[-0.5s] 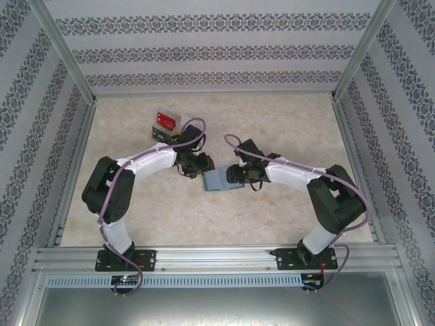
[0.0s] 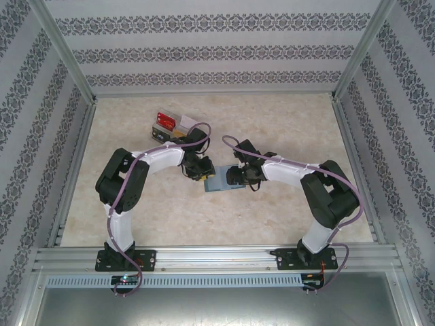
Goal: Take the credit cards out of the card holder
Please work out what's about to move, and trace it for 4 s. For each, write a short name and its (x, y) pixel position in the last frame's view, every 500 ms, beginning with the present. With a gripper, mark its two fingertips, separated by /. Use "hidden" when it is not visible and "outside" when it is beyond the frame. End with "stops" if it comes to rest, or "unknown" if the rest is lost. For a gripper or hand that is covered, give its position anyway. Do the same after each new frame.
robot's left gripper: (207, 178)/(212, 176) (210, 178)/(213, 177) (199, 167)/(211, 162) (134, 159)/(156, 148) (111, 162)/(136, 155) (126, 158)/(150, 157) (130, 157)/(153, 157) (128, 153)/(151, 153) (129, 152)/(152, 152)
robot's right gripper: (231, 180)/(242, 180) (232, 181)/(236, 181) (227, 168)/(241, 168) (265, 139)/(290, 142) (287, 147)/(312, 151) (279, 150)/(303, 150) (280, 148)/(304, 148) stops

